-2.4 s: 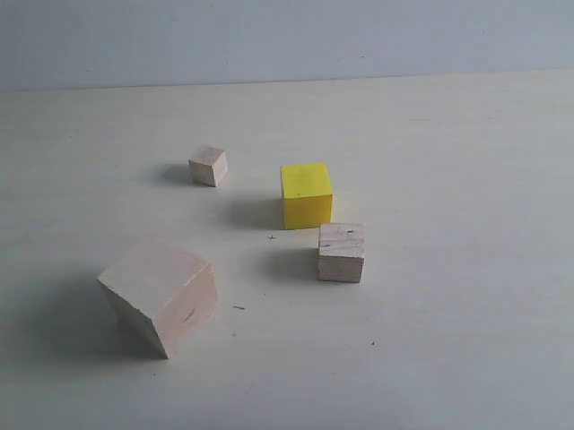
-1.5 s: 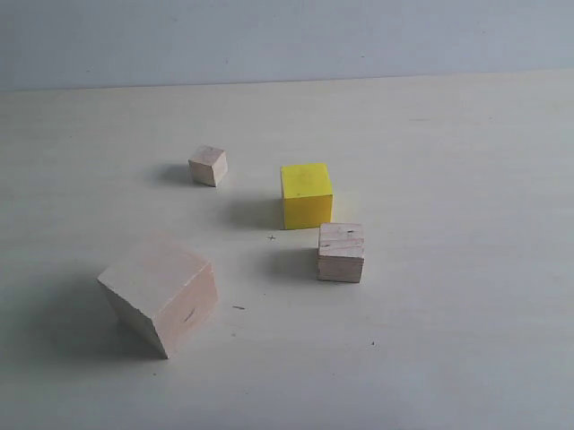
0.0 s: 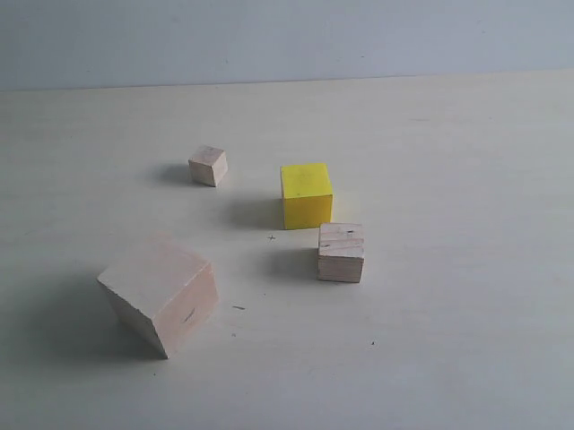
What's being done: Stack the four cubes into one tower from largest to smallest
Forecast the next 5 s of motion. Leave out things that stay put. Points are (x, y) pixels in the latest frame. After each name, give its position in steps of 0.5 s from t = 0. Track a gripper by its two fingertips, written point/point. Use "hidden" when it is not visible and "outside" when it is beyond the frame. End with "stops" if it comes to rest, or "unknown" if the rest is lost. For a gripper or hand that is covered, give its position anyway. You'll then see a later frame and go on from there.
large wooden cube: (159, 294) (159, 294) (159, 294) (159, 294) (159, 294) (165, 290) (214, 253) (223, 239) (224, 233) (229, 225) (231, 220)
robot's left gripper: outside outside (26, 196)/(26, 196) (50, 213)/(51, 213) (88, 313)/(88, 313) (128, 331)/(128, 331) (195, 287)/(196, 286) (239, 276)/(240, 276) (237, 261)/(238, 261) (258, 239)/(259, 238) (180, 210)/(181, 210)
robot's right gripper: outside outside (558, 187)/(558, 187) (464, 257)/(464, 257) (478, 255)/(479, 255) (483, 251)/(483, 251) stops

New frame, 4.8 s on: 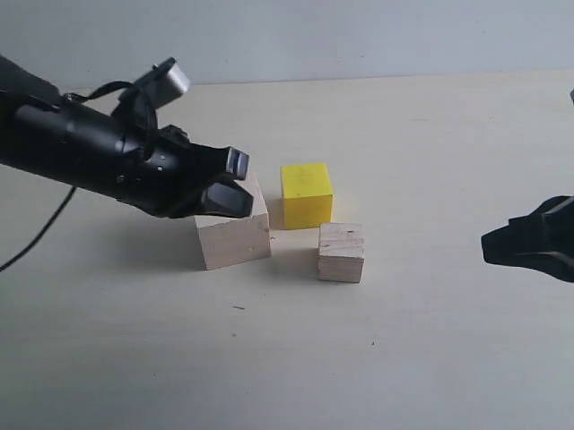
large wooden cube: (231, 220) (231, 220) (235, 221) (255, 222) (275, 224) (287, 224) (288, 223) (288, 221) (289, 213) stops
yellow cube: (306, 195) (306, 195) (308, 195) (318, 193) (328, 192) (335, 190) (335, 190) (335, 189) (340, 186) stops
robot's left gripper: (249, 209)/(249, 209) (161, 234)/(162, 234) (187, 218)/(188, 218) (224, 204)/(224, 204) (252, 216)/(252, 216) (239, 253)/(239, 253) (295, 269)/(295, 269) (310, 260)/(311, 260) (307, 250)/(308, 250) (307, 249)/(308, 249) (313, 215)/(314, 215)
robot's right gripper: (484, 252)/(484, 252) (484, 252)/(484, 252) (485, 256)/(486, 256) (486, 257)/(486, 257) (488, 258)/(488, 258) (488, 260)/(488, 260) stops

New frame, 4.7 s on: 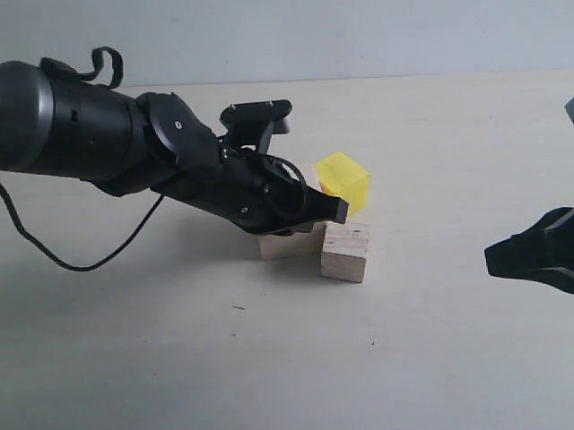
robot's left gripper: (311, 227)/(312, 227) (308, 222)/(308, 222) (263, 242)/(264, 242) (261, 254)/(261, 254) (274, 241)/(274, 241) (281, 237)/(282, 237) (262, 102)/(263, 102) (177, 74)/(178, 74) (108, 98)/(109, 98) (105, 126)/(106, 126) (104, 128)/(105, 128)
robot's right gripper: (488, 265)/(488, 264) (488, 265)/(488, 264) (488, 265)/(488, 264) (488, 265)/(489, 265) (488, 265)/(489, 265) (488, 265)/(489, 265) (488, 233)/(489, 233) (446, 74)/(446, 74) (389, 156)/(396, 153) (348, 179)/(397, 159) (339, 190)/(386, 174)

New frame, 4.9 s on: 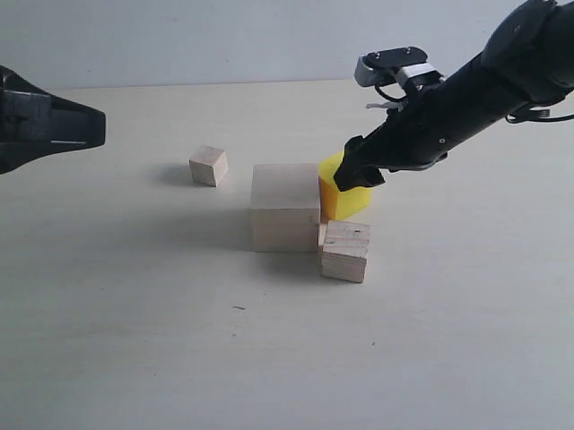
yellow cube: (343, 185) (343, 185) (343, 185) (344, 185) (349, 184) (370, 180) (401, 189) (406, 195) (412, 175) (419, 150) (387, 98)
robot's left gripper: (105, 127)/(105, 127) (102, 128)/(103, 128) (102, 128)/(103, 128) (102, 128)/(103, 128) (102, 128)/(102, 128) (100, 128)/(101, 128) (97, 124)/(98, 124) (95, 116)/(96, 116) (94, 112)/(95, 112) (94, 112)/(94, 112) (82, 134)/(83, 134)
robot's right gripper: (339, 184)/(386, 167) (334, 190)/(381, 173) (333, 188)/(378, 171) (330, 198)/(375, 182) (328, 205)/(369, 191) (348, 186)/(383, 168) (401, 205)/(440, 184) (402, 210)/(442, 191) (390, 197)/(438, 176) (389, 192)/(431, 178) (363, 93)/(400, 72)

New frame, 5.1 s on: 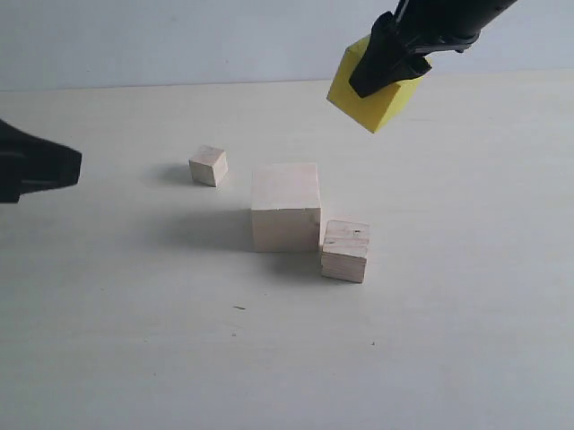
yellow cube: (375, 84) (383, 89) (340, 145) (293, 116) (276, 115) (285, 132) (288, 142) (284, 156) (287, 153) (286, 160) (286, 160)
robot's left gripper: (79, 165)/(80, 166) (69, 192)/(70, 192) (77, 188)/(78, 187) (77, 181)/(78, 181) (69, 214)/(69, 214) (66, 224)/(67, 224) stops
robot's right gripper: (355, 88)/(389, 64) (349, 88)/(397, 80) (304, 143)/(361, 137) (263, 116)/(325, 119) (235, 125)/(297, 127) (254, 136)/(312, 134) (271, 151)/(330, 142) (252, 149)/(310, 147) (255, 147)/(313, 147) (254, 154)/(311, 153) (254, 154)/(311, 153)

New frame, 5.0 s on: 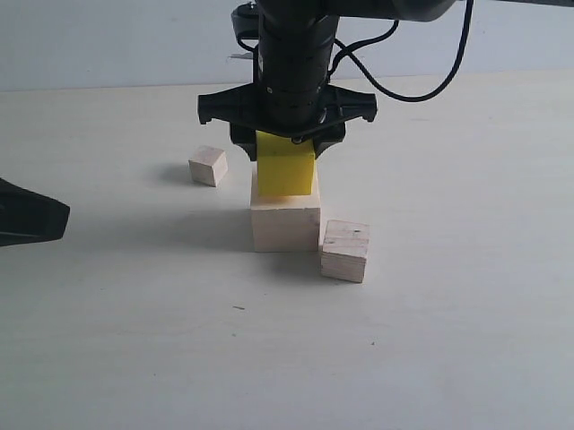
robot's left gripper: (66, 223)/(67, 223) (67, 223)/(67, 223) (67, 223)/(68, 223) (67, 223)/(68, 223) (67, 223)/(68, 223) (67, 223)/(68, 223) (67, 223)/(68, 223) (67, 223)/(68, 223) (67, 223)/(68, 223) (64, 233)/(65, 233) (71, 248)/(72, 248)
robot's right gripper: (254, 154)/(311, 153) (254, 159)/(311, 158) (254, 159)/(311, 158) (254, 159)/(310, 158) (250, 159)/(313, 157) (250, 157)/(313, 159) (247, 160)/(310, 165) (247, 160)/(310, 165) (259, 116)/(331, 115) (335, 109)/(336, 109) (399, 200)/(399, 200)

